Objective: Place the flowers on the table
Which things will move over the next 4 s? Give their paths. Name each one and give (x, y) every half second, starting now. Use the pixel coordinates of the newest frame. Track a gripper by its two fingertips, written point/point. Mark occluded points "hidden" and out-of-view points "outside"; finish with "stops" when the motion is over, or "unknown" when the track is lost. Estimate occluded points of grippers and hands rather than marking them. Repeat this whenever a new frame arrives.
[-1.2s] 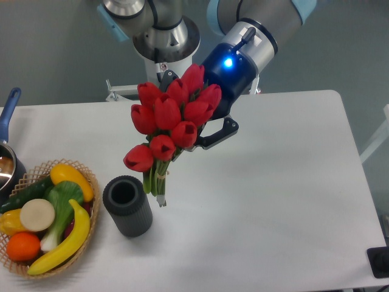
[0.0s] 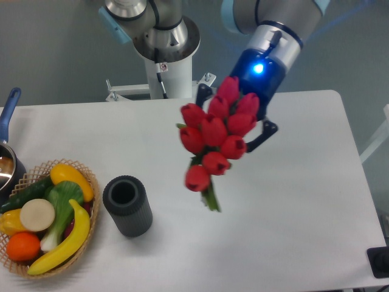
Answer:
red tulip bouquet: (217, 137) (266, 145) (286, 145) (280, 154) (266, 167) (253, 178) (244, 185) (237, 193) (230, 202)
black robot gripper: (215, 137)/(229, 145) (261, 143)/(276, 147) (280, 139)/(295, 141) (275, 144)/(288, 144) (263, 152)/(274, 153) (251, 162)/(262, 164) (244, 169)/(254, 171) (234, 176)/(254, 179) (223, 182)/(257, 187)

